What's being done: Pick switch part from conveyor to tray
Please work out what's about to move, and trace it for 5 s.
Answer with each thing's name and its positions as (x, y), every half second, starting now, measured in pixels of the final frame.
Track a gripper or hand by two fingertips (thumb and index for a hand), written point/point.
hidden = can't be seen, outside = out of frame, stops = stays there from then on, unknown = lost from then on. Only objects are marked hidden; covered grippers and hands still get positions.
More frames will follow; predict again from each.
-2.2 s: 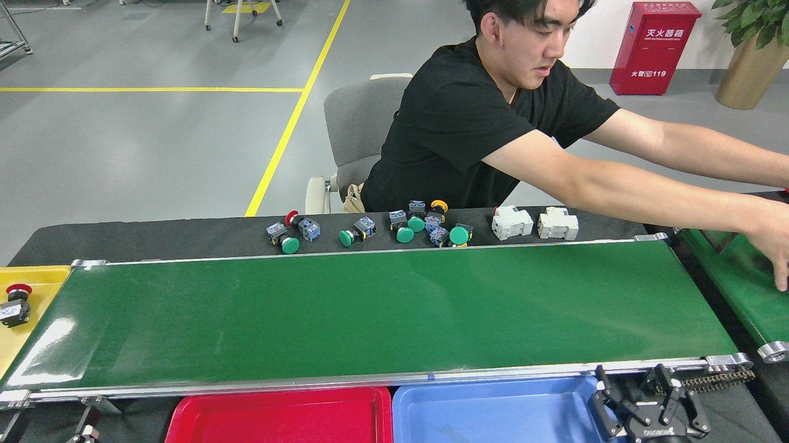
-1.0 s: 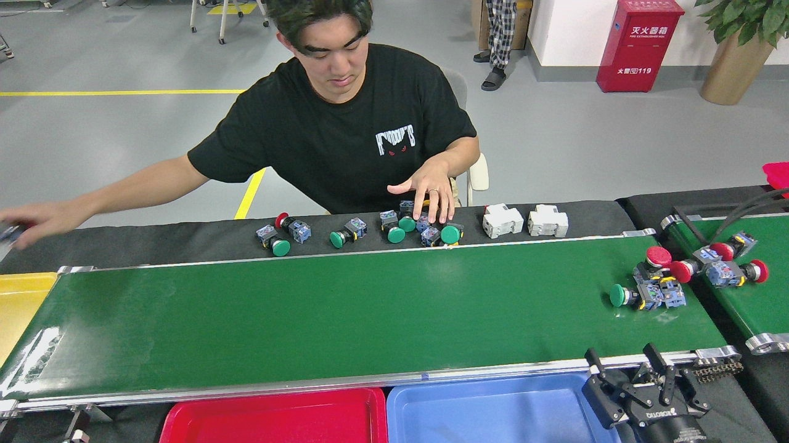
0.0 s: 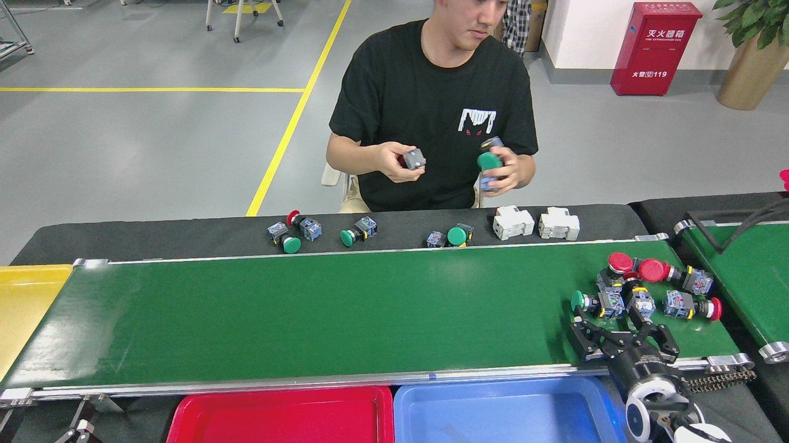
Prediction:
green push-button switch: (597, 302) (582, 294) (551, 291) hidden hidden hidden hidden hidden hidden hidden hidden
red push-button switch: (615, 271) (603, 274) (588, 279) (562, 279) (529, 277) (502, 277) (481, 278) (466, 278) (429, 282) hidden hidden
red push-button switch: (637, 298) (634, 298) (614, 299) (587, 297) (555, 294) (529, 294) (507, 296) (487, 291) (449, 295) (319, 407) hidden
red push-button switch: (692, 306) (682, 314) (659, 315) (633, 316) (603, 314) (575, 314) (555, 311) (533, 301) (507, 299) (484, 298) (452, 297)
red push-button switch: (688, 278) (674, 287) (650, 289) (624, 289) (595, 288) (569, 288) (547, 289) (543, 286) (525, 286) (502, 287) (470, 286)
red push-button switch: (411, 159) hidden (777, 273) (738, 290) (683, 309) (650, 316) (628, 318) (616, 325) (594, 327) (571, 327) (537, 324)
green push-button switch: (489, 170) hidden hidden hidden (723, 280) (687, 302) (667, 306) (657, 313) (637, 316) (615, 316) (579, 313)
green push-button switch: (493, 151) hidden hidden hidden (762, 272) (723, 293) (690, 309) (681, 318) (661, 321) (638, 322) (603, 318)
yellow push-button switch: (492, 178) hidden hidden hidden hidden (749, 256) (701, 267) (686, 280) (666, 283) (645, 283) (609, 279)
white circuit breaker: (557, 224) (570, 227) (570, 227) (565, 227) (568, 221) hidden (784, 261) (776, 278) (745, 297) (724, 308) (690, 304)
white circuit breaker: (512, 223) (524, 225) (524, 224) (522, 225) (531, 211) hidden hidden (787, 255) (777, 273) (768, 288) (727, 288)
green push-button switch: (460, 234) (470, 235) (470, 235) (470, 235) (462, 229) (452, 219) (623, 174) hidden hidden (782, 257) (763, 258)
yellow push-button switch: (443, 240) (453, 241) (453, 240) (452, 240) (452, 238) (454, 232) (629, 185) hidden hidden hidden (772, 292)
green push-button switch: (357, 231) (369, 230) (368, 230) (367, 230) (362, 231) (359, 231) (363, 231) (376, 230) (381, 230) (382, 230) (408, 212)
red push-button switch: (304, 225) (316, 223) (315, 223) (314, 223) (308, 224) (305, 224) (309, 224) (322, 221) (327, 220) (330, 222) (343, 217)
green push-button switch: (284, 237) (296, 234) (296, 235) (295, 235) (289, 236) (285, 237) (289, 235) (303, 232) (308, 231) (311, 230) (327, 222)
hand on the left: (414, 149)/(423, 170) (699, 223)/(718, 235) (670, 185)/(665, 195) (563, 201)/(542, 212) (483, 230)/(459, 244) (469, 216)/(454, 230) (643, 170)/(628, 190) outside (440, 192)/(432, 206) (370, 221)/(348, 235) (357, 219)/(335, 233)
hand on the right: (491, 149)/(482, 174) outside (758, 160)/(788, 155) (629, 187)/(650, 201) (532, 200)/(541, 226) outside outside (588, 182)/(587, 194) (481, 191)/(476, 203) (428, 174)/(425, 188) (409, 199)/(418, 212)
robot's left gripper: (25, 413)/(90, 406) (40, 399)/(103, 393) (41, 401)/(103, 394) (43, 401)/(105, 395) (33, 408)/(96, 401) (27, 417)/(92, 409) (28, 415)/(92, 407) (35, 395)/(99, 390) (50, 387)/(111, 383) (47, 387)/(109, 383) (44, 391)/(106, 388)
robot's right gripper: (631, 311)/(580, 310) (614, 299)/(588, 298) (568, 284)/(567, 285) (406, 385)/(376, 438) (517, 347)/(471, 367) (601, 344)/(545, 343) (526, 305)/(477, 311) (497, 283)/(453, 288) (445, 280)/(444, 280) (330, 372)/(291, 425) (497, 370)/(443, 383)

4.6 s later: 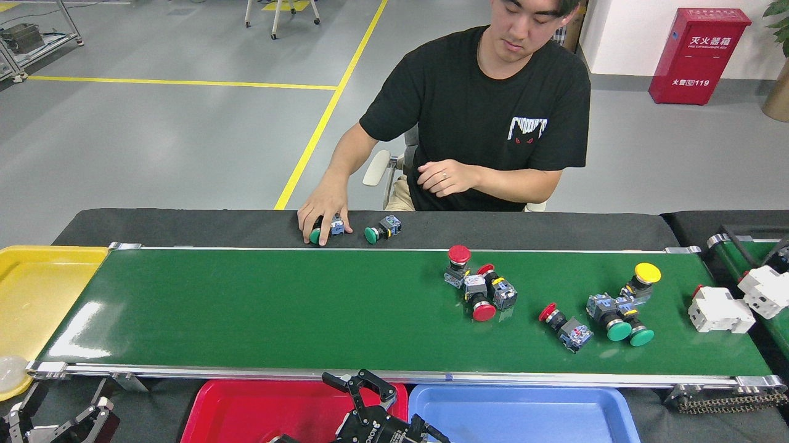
red push-button switch: (478, 298) (443, 297) (423, 297) (401, 298) (375, 298) (338, 300) (311, 302) (291, 302) (287, 296) (270, 298) (239, 304)
red push-button switch: (497, 287) (462, 285) (442, 285) (420, 285) (394, 285) (359, 288) (332, 289) (312, 288) (308, 283) (286, 283) (258, 290)
red push-button switch: (566, 327) (528, 322) (506, 324) (481, 327) (385, 377) hidden hidden hidden hidden hidden hidden
green push-button switch: (609, 316) (570, 313) (550, 314) (527, 315) (499, 313) (462, 312) (433, 312) (411, 313) (403, 313) (344, 363) (292, 424)
green push-button switch: (632, 322) (594, 316) (572, 318) (549, 320) (521, 318) (484, 316) (455, 315) (433, 315) (423, 314) (365, 355) (317, 415)
yellow push-button switch: (640, 283) (600, 278) (581, 280) (561, 281) (533, 281) (496, 280) (468, 280) (447, 280) (441, 282) (412, 281) (373, 283)
white circuit breaker: (720, 310) (680, 303) (660, 306) (638, 307) (609, 306) (570, 302) (542, 300) (521, 302) (515, 306) (484, 305) (444, 304)
white circuit breaker: (766, 292) (714, 287) (694, 289) (671, 290) (644, 289) (604, 283) (575, 281) (554, 283) (548, 289) (518, 288) (478, 285)
green push-button switch: (782, 257) (756, 259) (732, 275) (707, 286) (678, 285) (639, 279) (609, 278) (590, 280) (587, 286) (556, 286) (516, 282)
yellow push-button switch: hidden (771, 292) (741, 308) (710, 320) (681, 318) (640, 311) (610, 308) (588, 311) (584, 318) (552, 317) (511, 313)
green push-button switch: (382, 230) (415, 207) hidden hidden (782, 272) (724, 286) (666, 300) (633, 307) (630, 317) (598, 314) (557, 310)
red push-button switch: (330, 223) (352, 215) (581, 191) (755, 172) hidden (750, 252) (739, 264) (693, 291) (670, 313) (639, 311) (598, 303)
green push-button switch: (312, 230) (338, 219) (579, 200) (762, 186) hidden (775, 250) (760, 255) (719, 285) (699, 316) (668, 313) (624, 305)
hand on the left: (349, 230)/(322, 244) (365, 215)/(345, 230) (603, 196)/(579, 215) (784, 182)/(757, 204) (589, 166)/(582, 180) (427, 198)/(418, 205) (343, 198)/(331, 205) (337, 193)/(325, 200) (359, 198)/(354, 207) (399, 208)/(389, 213) (394, 210)/(382, 215)
hand on the right: (419, 169)/(418, 182) (406, 208)/(418, 220) outside outside (593, 167)/(599, 180) (509, 195)/(516, 202) (472, 192)/(481, 200) (477, 191)/(486, 199) (487, 203)/(493, 210) (440, 208)/(448, 213) (418, 208)/(426, 213)
robot's left gripper: (47, 387)/(109, 383) (44, 391)/(106, 388) (51, 390)/(113, 387) (54, 387)/(115, 385) (56, 382)/(117, 381) (185, 338)/(238, 348) (250, 320)/(301, 330) (261, 308)/(309, 315) (263, 287)/(309, 292) (258, 292)/(304, 296) (235, 301)/(279, 302)
robot's right gripper: (327, 378)/(289, 433) (528, 373)/(471, 378) (538, 340)/(484, 339) (490, 323)/(486, 323) (408, 352)/(360, 385) (422, 359)/(370, 384) (521, 358)/(465, 361) (465, 324)/(415, 337) (411, 309)/(403, 311) (378, 327)/(341, 353) (402, 332)/(359, 369)

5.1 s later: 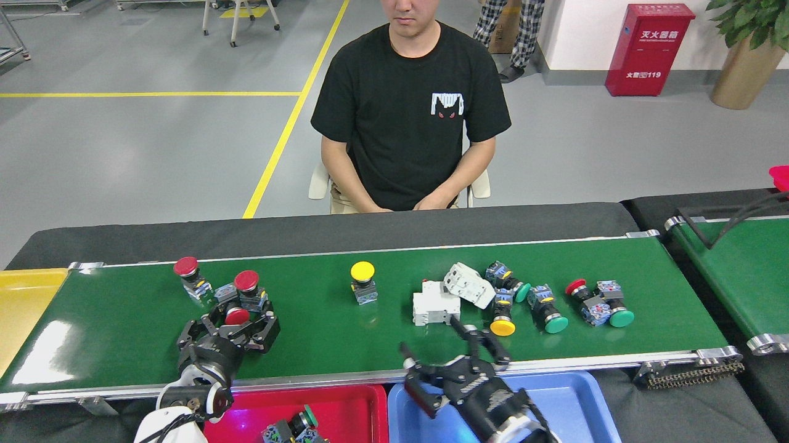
red push-button switch: (232, 305) (230, 305) (267, 340) (304, 412) (296, 402) (286, 406) (279, 407) (279, 406) (291, 401) (308, 395) (302, 400)
red push-button switch: (251, 292) (247, 275) (260, 267) (251, 263) (226, 265) (190, 271) (156, 277) (132, 279) (130, 270) (137, 257) (106, 262)
green push-button switch: (281, 438) (271, 442) (280, 438) (287, 438) (289, 436) (280, 437) (273, 439) (273, 438) (284, 432) (299, 426) (294, 431)
green push-button switch: (307, 429) (299, 433) (309, 428) (320, 431) (318, 431) (307, 433) (300, 434) (300, 433) (311, 429) (326, 426) (320, 429)
yellow push-button switch: (364, 283) (327, 287) (320, 285) (309, 283) (281, 286) (244, 291) (210, 296) (185, 299) (193, 303) (237, 345) (256, 422)
white circuit breaker: (435, 304) (399, 306) (393, 308) (380, 308) (352, 309) (315, 313) (282, 317) (255, 318) (247, 313) (243, 306) (209, 311)
white circuit breaker: (469, 284) (433, 286) (426, 288) (416, 289) (386, 290) (350, 293) (316, 296) (290, 297) (281, 294) (277, 288) (244, 292)
green push-button switch: (507, 281) (470, 281) (465, 283) (456, 287) (429, 286) (395, 288) (362, 291) (336, 292) (328, 291) (324, 288) (293, 290)
yellow push-button switch: (502, 313) (466, 310) (458, 315) (443, 317) (415, 318) (379, 319) (345, 321) (318, 323) (307, 320) (301, 316) (269, 320)
green push-button switch: (547, 309) (510, 307) (505, 312) (492, 316) (448, 333) hidden hidden hidden hidden hidden hidden
red push-button switch: (588, 302) (550, 298) (546, 305) (536, 311) (507, 311) (472, 310) (438, 310) (409, 310) (402, 307) (394, 348) (351, 439)
green push-button switch: (614, 303) (576, 299) (572, 307) (562, 314) (534, 314) (498, 312) (463, 311) (435, 310) (427, 308) (417, 348) (372, 433)
hand on the right: (414, 208)/(423, 213) (399, 208)/(409, 213) (416, 208)/(426, 213) (433, 208)/(443, 213) (429, 208)/(439, 213) (417, 208)/(426, 213) (407, 208)/(416, 213) (406, 208)/(415, 213) (421, 208)/(431, 213) (444, 209)/(454, 214) (437, 208)/(447, 213)
robot's left gripper: (229, 307)/(263, 306) (236, 310)/(240, 309) (278, 377)/(298, 389) (229, 400)/(276, 425) (109, 403)/(170, 399) (182, 323)/(232, 333) (174, 320)/(223, 324) (172, 304)/(209, 303) (193, 289)/(194, 289) (228, 368)/(269, 396) (182, 381)/(233, 398)
robot's right gripper: (462, 320)/(415, 342) (571, 340)/(516, 338) (528, 328)/(476, 332) (498, 315)/(495, 315) (440, 336)/(411, 351) (399, 369)/(354, 408) (525, 339)/(470, 342) (475, 309)/(425, 320) (436, 309)/(401, 321) (416, 311)/(413, 312) (392, 376)/(352, 426)

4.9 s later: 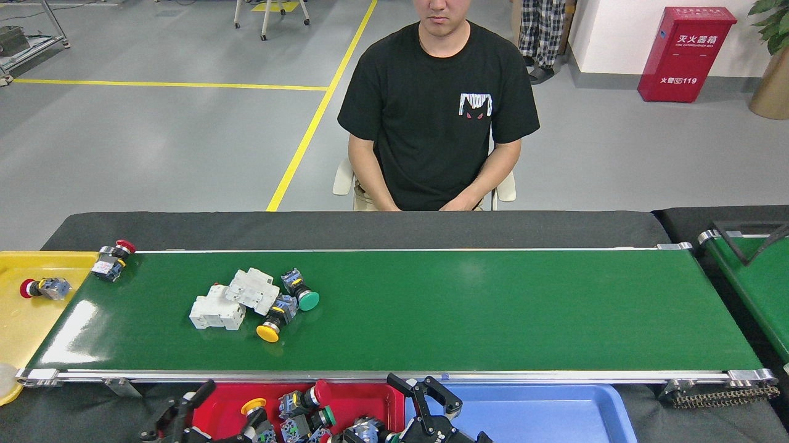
red push-button switch: (304, 399) (289, 406) (266, 417) (258, 422) (257, 422) (262, 421) (258, 422) (255, 424) (258, 424) (256, 424) (237, 433)
red push-button switch: (113, 260) (70, 271) hidden hidden hidden hidden hidden hidden hidden hidden hidden
green push-button switch: (296, 429) (283, 435) (261, 441) hidden hidden hidden hidden hidden hidden hidden hidden
green push-button switch: (322, 428) (310, 433) (288, 437) (280, 439) (280, 439) (283, 439) (280, 439) (278, 441) (281, 441) (280, 441) hidden
yellow push-button switch: (259, 421) (245, 428) (218, 438) (208, 441) (207, 442) (209, 442) (207, 442) (205, 442) (207, 442) (206, 442) hidden
white circuit breaker: (217, 309) (175, 318) (112, 341) (63, 352) (72, 349) (208, 393) (315, 386) (424, 409) (431, 421) (431, 426) (413, 424)
white circuit breaker: (251, 290) (209, 297) (150, 317) (108, 329) (107, 316) (79, 324) (56, 326) (23, 334) (9, 340) hidden hidden
green push-button switch: (300, 289) (261, 295) (202, 311) (164, 320) (151, 318) (127, 322) (100, 326) (67, 334) (45, 335) (19, 343) hidden
yellow push-button switch: (276, 319) (236, 325) (177, 343) (137, 355) (137, 359) (116, 363) (85, 369) (52, 377) (27, 378) hidden hidden
green push-button switch: (375, 432) (362, 439) (343, 441) (334, 442) (335, 442) (338, 442) (338, 442) hidden hidden hidden hidden
hand on the right: (440, 208)/(450, 213) (424, 208)/(434, 213) (392, 208)/(402, 213) (377, 209)/(387, 213) (377, 209)/(387, 213) (380, 208)/(390, 213) (376, 209)/(386, 213) (372, 210)/(382, 214) (376, 210)/(385, 213) (375, 210)/(384, 214) (352, 212)/(362, 216)
robot's left gripper: (212, 385)/(258, 410) (110, 399)/(168, 401) (62, 375)/(121, 370) (35, 370)/(93, 359) (74, 348)/(79, 346) (224, 391)/(231, 394) (345, 381)/(351, 386) (403, 393)/(451, 430) (157, 380)/(217, 379) outside/(55, 438) outside
robot's right gripper: (391, 377)/(351, 427) (565, 314)/(512, 318) (658, 327)/(600, 322) (641, 327)/(585, 325) (629, 337)/(574, 338) (628, 338)/(573, 339) (634, 327)/(579, 331) (620, 317)/(567, 326) (617, 327)/(565, 338) (612, 345)/(561, 357) (606, 345)/(555, 360)

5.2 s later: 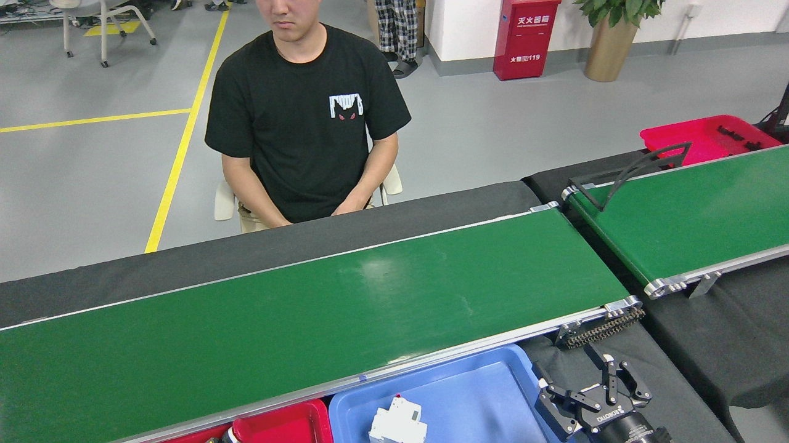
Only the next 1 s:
red push-button switch: (222, 441) (224, 439) (239, 432)
hand on the right: (333, 214)/(344, 218) (334, 214)/(345, 218) (351, 211)/(361, 214)

